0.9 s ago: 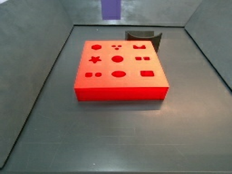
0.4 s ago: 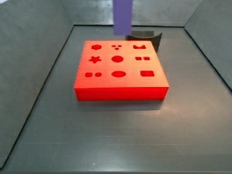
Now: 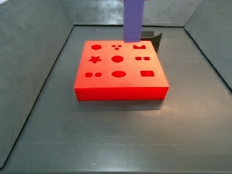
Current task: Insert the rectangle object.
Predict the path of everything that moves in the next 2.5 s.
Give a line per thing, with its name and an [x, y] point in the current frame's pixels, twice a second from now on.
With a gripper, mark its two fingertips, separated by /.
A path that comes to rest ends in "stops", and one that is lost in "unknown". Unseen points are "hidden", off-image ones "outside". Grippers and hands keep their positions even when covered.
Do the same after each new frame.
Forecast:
purple rectangular block: [133, 13] [142, 19] [148, 28] [154, 37] [154, 48] [151, 60]
robot gripper: outside [133, 7]/[156, 5] [139, 18]/[160, 17] [146, 30]/[165, 29] [147, 43]/[164, 42] [145, 55]/[161, 55]

